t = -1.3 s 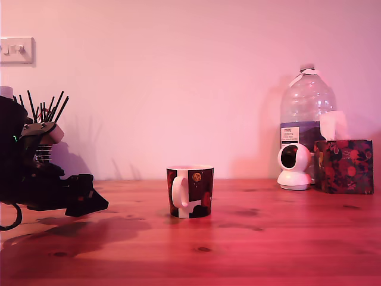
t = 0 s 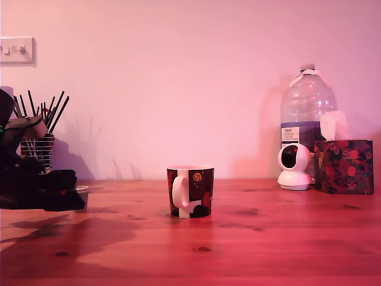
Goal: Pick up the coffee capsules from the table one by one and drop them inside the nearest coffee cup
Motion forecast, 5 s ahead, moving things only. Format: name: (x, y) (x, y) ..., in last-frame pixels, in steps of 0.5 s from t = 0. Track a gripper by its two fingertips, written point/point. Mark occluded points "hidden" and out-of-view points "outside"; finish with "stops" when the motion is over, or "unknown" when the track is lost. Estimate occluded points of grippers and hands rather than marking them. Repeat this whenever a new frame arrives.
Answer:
small white coffee capsule: (79, 200) (79, 200) (79, 200) (79, 200) (81, 200) (85, 196) (101, 176) (127, 157) (147, 160) (148, 151) (154, 126)
gripper: (59, 208)/(83, 207) (60, 203)/(84, 203) (70, 193)/(92, 192) (77, 203)/(98, 202) (83, 205)/(93, 205) (87, 206)/(97, 204) (101, 189)/(110, 188) (125, 169)/(135, 168) (153, 170)/(163, 169) (149, 167)/(159, 166) (152, 146)/(162, 145)

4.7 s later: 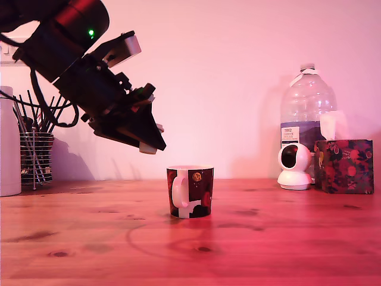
small white coffee capsule: (151, 138) (157, 117) (167, 125) (173, 133) (178, 142) (184, 151) hidden hidden hidden hidden hidden
gripper: (153, 151)/(163, 149) (158, 128)/(168, 127) (168, 136)/(178, 135) (180, 138)/(190, 137) (188, 158)/(197, 157) (185, 162)/(195, 162) (179, 165)/(198, 164) (178, 166)/(195, 166) (172, 119)/(172, 119) (126, 126)/(126, 126) (54, 149)/(55, 149)

